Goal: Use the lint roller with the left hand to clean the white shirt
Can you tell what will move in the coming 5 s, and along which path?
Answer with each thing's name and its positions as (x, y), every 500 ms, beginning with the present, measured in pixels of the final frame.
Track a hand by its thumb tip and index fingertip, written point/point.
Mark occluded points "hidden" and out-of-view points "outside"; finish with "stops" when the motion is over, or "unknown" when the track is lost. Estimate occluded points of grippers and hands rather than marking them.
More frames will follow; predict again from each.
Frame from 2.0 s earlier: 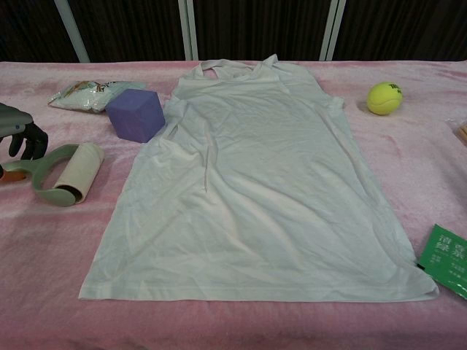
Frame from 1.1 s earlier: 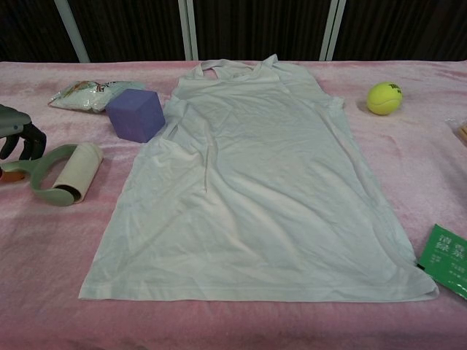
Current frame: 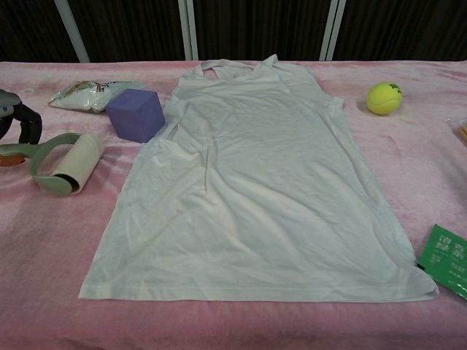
green lint roller: (53, 162) (66, 131) (118, 127) (151, 150) (174, 165) (206, 165) (232, 166) (229, 165) (170, 162) (164, 161) (204, 162)
left robot hand: (23, 160)/(34, 146) (39, 132)/(44, 117) (95, 124)/(102, 110) (131, 144)/(139, 131) (158, 159)/(165, 147) (192, 160)/(199, 147) (219, 161)/(225, 148) (211, 159)/(218, 147) (153, 157)/(162, 144) (147, 156)/(156, 143) (188, 155)/(198, 142)

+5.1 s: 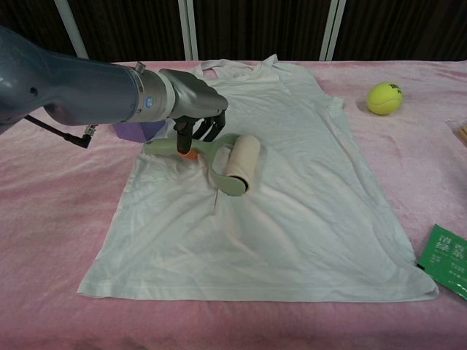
green lint roller: (212, 162) (229, 158) (172, 152) (127, 154) (173, 157) (208, 158) (189, 159) (125, 158) (118, 159) (70, 150) (57, 158)
left robot hand: (196, 155)/(206, 142) (214, 152)/(222, 140) (156, 147)/(165, 134) (112, 149)/(123, 136) (158, 152)/(168, 139) (194, 154)/(202, 141) (173, 156)/(182, 142) (109, 152)/(120, 139) (99, 153)/(111, 141) (44, 149)/(54, 134) (26, 161)/(43, 143)

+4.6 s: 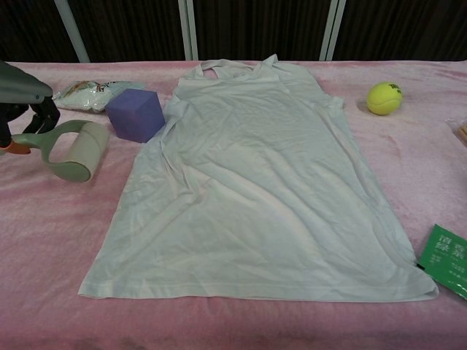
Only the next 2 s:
green lint roller: (58, 150) (56, 160) (55, 168) stops
left robot hand: (30, 151)/(39, 135) (25, 163)/(44, 145) (16, 168)/(45, 146) (0, 148)/(34, 120) outside

